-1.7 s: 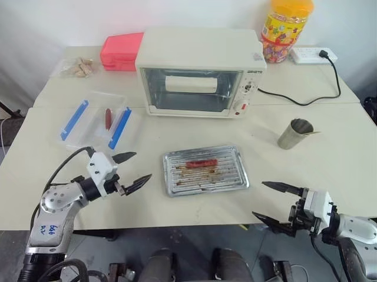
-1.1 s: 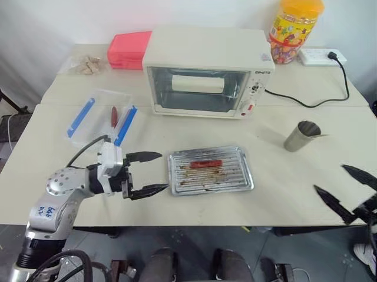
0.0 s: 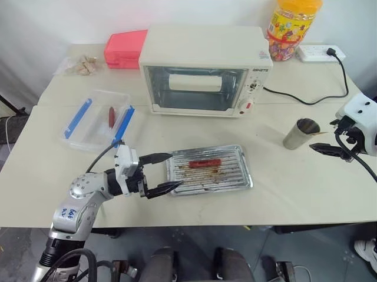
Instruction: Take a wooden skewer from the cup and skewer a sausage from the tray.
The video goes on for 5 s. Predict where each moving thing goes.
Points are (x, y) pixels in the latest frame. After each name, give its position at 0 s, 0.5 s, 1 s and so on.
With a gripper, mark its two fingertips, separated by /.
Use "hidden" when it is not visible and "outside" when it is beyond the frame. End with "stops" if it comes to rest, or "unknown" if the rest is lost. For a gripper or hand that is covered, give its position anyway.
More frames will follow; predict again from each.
wooden skewer: (307, 137) (308, 135) (309, 134) (310, 132) (309, 130) (307, 130) (306, 130) (323, 103) (253, 136) (209, 153) (192, 159)
left gripper: (173, 155)/(183, 182) (172, 156)/(183, 183) (171, 157)/(182, 184) (171, 158)/(181, 185) (169, 157)/(181, 183) (169, 157)/(181, 183) (168, 158)/(180, 183) (165, 160)/(177, 184) (159, 154)/(170, 177) (172, 150)/(182, 173) (185, 152)/(192, 169)
right gripper: (330, 123)/(309, 146) (331, 121)/(312, 143) (332, 119)/(316, 140) (333, 118)/(319, 137) (333, 116)/(319, 133) (324, 120)/(316, 130) (317, 125)/(316, 127) (343, 95)/(342, 97) (274, 126)/(273, 129) (231, 145)/(231, 148) (214, 151)/(213, 154)

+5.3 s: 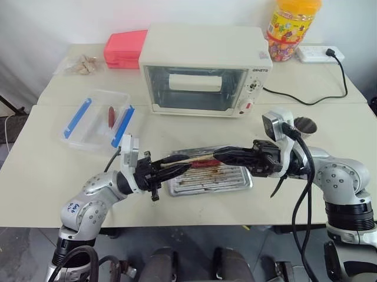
wooden skewer: (192, 159) (194, 162) (156, 156) (122, 166) (130, 165) (144, 170) (164, 179) (176, 179) (176, 179) (175, 178) (179, 176)
red sausage: (204, 163) (204, 163) (204, 163) (201, 163) (199, 163) (206, 166) (217, 167) (219, 172) stops
left gripper: (190, 157)/(191, 164) (193, 162)/(195, 167) (148, 159)/(151, 162) (125, 166)/(127, 169) (133, 165)/(136, 168) (145, 170)/(147, 174) (161, 179)/(163, 184) (170, 178)/(172, 183) (170, 179)/(172, 183) (170, 177)/(171, 182) (174, 175)/(176, 180)
right gripper: (213, 153)/(213, 156) (216, 154)/(216, 157) (260, 167)/(256, 189) (238, 143)/(233, 172) (206, 154)/(203, 169) (205, 161)/(206, 169) (218, 163)/(220, 170) (219, 167)/(221, 175) stops

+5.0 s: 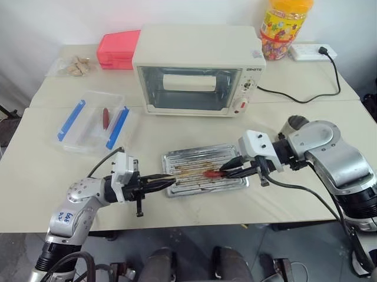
wooden skewer: (179, 176) (179, 178) (178, 178) (179, 179) (176, 181) (179, 179) (177, 182) (178, 180) (183, 181) (164, 180) (147, 175)
left gripper: (174, 175)/(176, 180) (174, 177)/(176, 182) (173, 177)/(175, 183) (174, 178)/(176, 183) (170, 180)/(173, 185) (174, 179)/(176, 183) (171, 180)/(174, 186) (173, 180)/(176, 184) (177, 180)/(180, 185) (160, 180)/(163, 184) (144, 176)/(146, 180)
right gripper: (219, 170)/(221, 177) (219, 169)/(222, 177) (221, 169)/(224, 176) (220, 170)/(222, 177) (221, 170)/(223, 177) (220, 170)/(223, 177) (221, 170)/(224, 177) (220, 170)/(223, 177) (216, 172)/(217, 180) (219, 155)/(217, 170) (216, 162)/(208, 182)

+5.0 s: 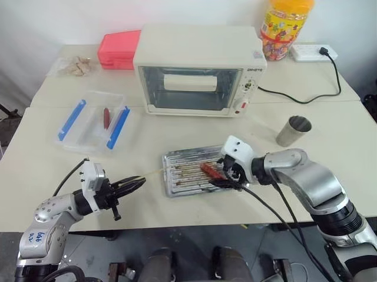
wooden skewer: (147, 175) (151, 174) (166, 177) (175, 179) (179, 178) (185, 176) (192, 173) (194, 172) (141, 159) (88, 127) (89, 121)
red sausage: (215, 175) (213, 176) (220, 172) (220, 170) (219, 170) (217, 170) (216, 170) (216, 169) (164, 147) (105, 110) (103, 109)
left gripper: (144, 176)/(146, 180) (148, 174)/(151, 178) (162, 177)/(164, 181) (169, 179)/(172, 183) (173, 177)/(176, 182) (179, 175)/(182, 180) (186, 172)/(189, 177) (189, 170)/(192, 175) (137, 161)/(140, 163) (86, 133)/(90, 134) (84, 121)/(93, 123)
right gripper: (216, 162)/(208, 182) (213, 170)/(210, 177) (220, 169)/(220, 176) (219, 166)/(220, 173) (218, 166)/(219, 173) (217, 167)/(217, 173) (214, 166)/(215, 173) (215, 165)/(216, 172) (225, 156)/(227, 182) (233, 133)/(227, 168) (236, 125)/(224, 160)

